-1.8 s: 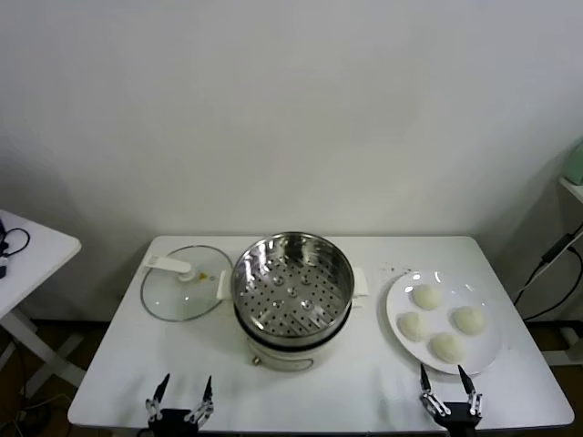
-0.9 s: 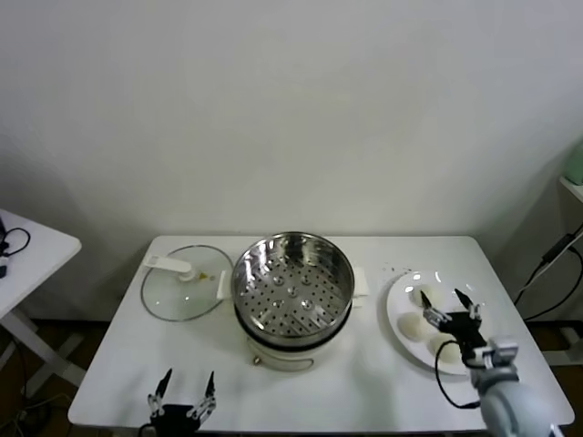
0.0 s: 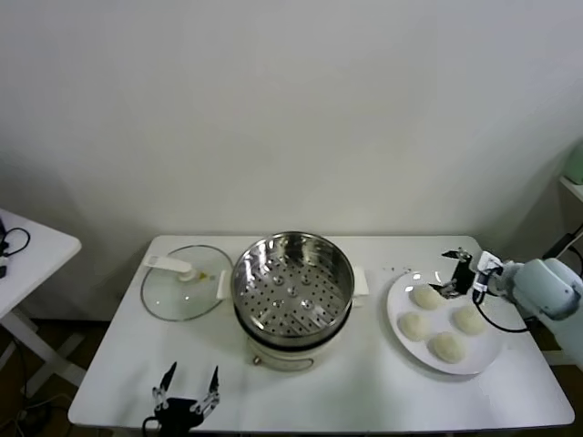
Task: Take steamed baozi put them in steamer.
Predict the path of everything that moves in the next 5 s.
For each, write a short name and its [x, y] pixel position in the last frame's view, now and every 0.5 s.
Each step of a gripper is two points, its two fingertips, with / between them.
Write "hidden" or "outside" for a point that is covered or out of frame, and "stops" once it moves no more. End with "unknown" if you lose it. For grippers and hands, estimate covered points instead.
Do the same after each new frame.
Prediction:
white baozi: [426, 297] [426, 297] [426, 297] [425, 296] [423, 296] [422, 289] [406, 259] [359, 230] [309, 237] [293, 254] [291, 264]
robot's left gripper: [185, 359]/[224, 362] [187, 358]/[225, 362] [183, 360]/[222, 364] [181, 363]/[219, 368] [179, 365]/[218, 369] [178, 365]/[216, 369] [175, 365]/[215, 370] [176, 366]/[216, 370] [174, 362]/[213, 366] stops
robot's right gripper: [447, 248]/[434, 278] [440, 257]/[442, 289] [434, 262]/[440, 292] [429, 268]/[437, 297] [428, 271]/[436, 299] [427, 271]/[433, 293] [406, 230]/[416, 252] [344, 195]/[363, 216] [289, 214]/[314, 226] [279, 233]/[305, 240] [276, 241]/[302, 247]

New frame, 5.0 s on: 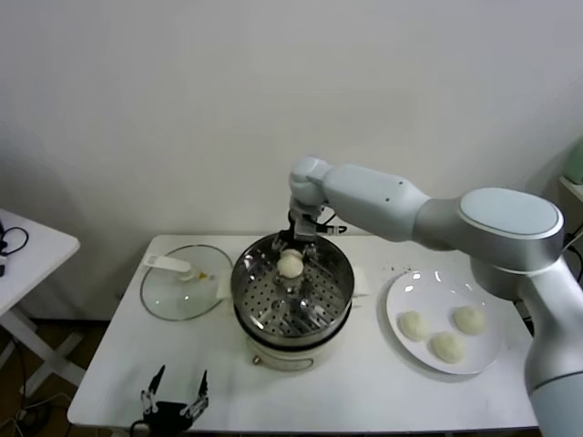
white baozi: [414, 326] [414, 326] [414, 326] [414, 326] [414, 326] [414, 326] [412, 325] [412, 319] [404, 294] [360, 260] [295, 255]
robot's right gripper: [276, 241]/[302, 247] [277, 233]/[309, 243] [329, 201]/[355, 225] [380, 235]/[394, 267] [408, 277]/[418, 310] [415, 293]/[424, 326] [411, 296]/[419, 326] [411, 298]/[417, 321] [406, 272]/[413, 295] [360, 220]/[368, 246] [293, 224]/[302, 251]

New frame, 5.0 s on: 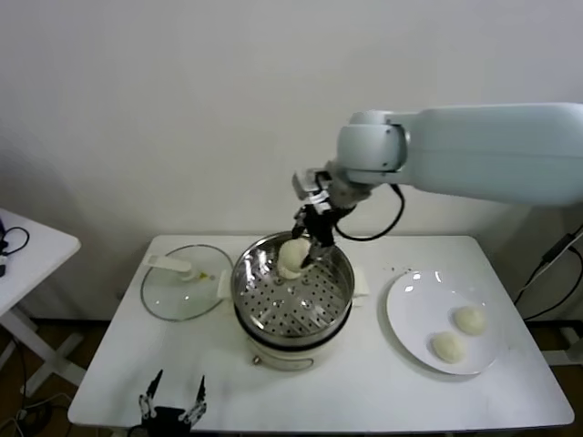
white baozi: [295, 255] [269, 273] [261, 288] stops
white baozi: [448, 347] [448, 347] [448, 347] [448, 347] [448, 347] [448, 347] [448, 347] [448, 347] [447, 346] [445, 344] [424, 303]
robot's right gripper: [293, 224]/[302, 251] [267, 241]/[274, 265] [259, 255]/[265, 277] [259, 257]/[267, 282] [268, 243]/[279, 276] [358, 243]/[373, 277] [427, 284]/[443, 319] [449, 316]/[464, 352] [451, 315]/[463, 350] [449, 322]/[457, 347] [436, 297]/[444, 315]

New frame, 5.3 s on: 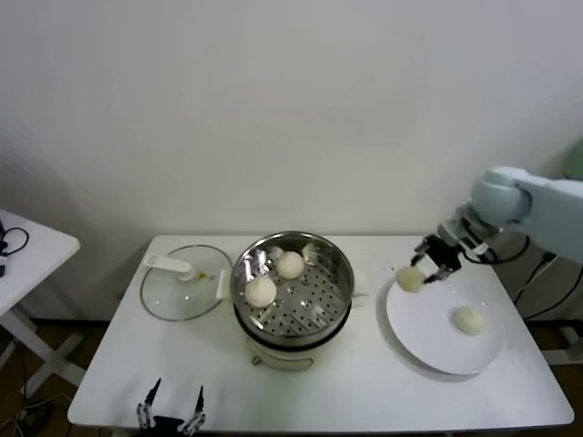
white baozi: [411, 279] [349, 269] [314, 301] [298, 317] [294, 320] stops
white baozi: [469, 320] [469, 320] [469, 320] [469, 320] [469, 320] [469, 320] [469, 320] [469, 320] [469, 320] [465, 311] [457, 297]
robot's right gripper: [411, 255]/[422, 272] [344, 240]/[363, 253] [305, 272]/[326, 280] [286, 291]/[307, 298] [276, 282]/[311, 295] [353, 237]/[385, 262] [447, 255]/[469, 288] [477, 285]/[493, 318] [477, 295]/[491, 328] [471, 295]/[484, 325] [469, 291]/[478, 315]

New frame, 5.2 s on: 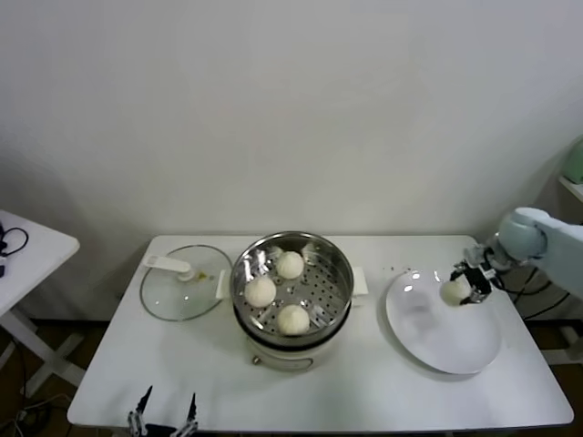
white baozi: [455, 291] [397, 278] [339, 265] [325, 272] [321, 284] stops
robot's left gripper: [162, 382]/[202, 388] [164, 381]/[205, 387] [161, 380]/[202, 385] [159, 380]/[200, 385] [157, 379]/[198, 384] [156, 379]/[197, 384] [158, 373]/[199, 378] [162, 368]/[203, 374] [162, 367]/[203, 373] [166, 365]/[206, 370] [167, 364]/[207, 370]
robot's right gripper: [457, 274]/[465, 298] [397, 225]/[404, 251] [337, 227]/[344, 253] [321, 248]/[329, 273] [320, 253]/[327, 278] [324, 236]/[332, 269] [339, 221]/[335, 257] [372, 219]/[355, 252] [387, 249]/[359, 276] [413, 308]/[378, 324] [425, 329]/[387, 340]

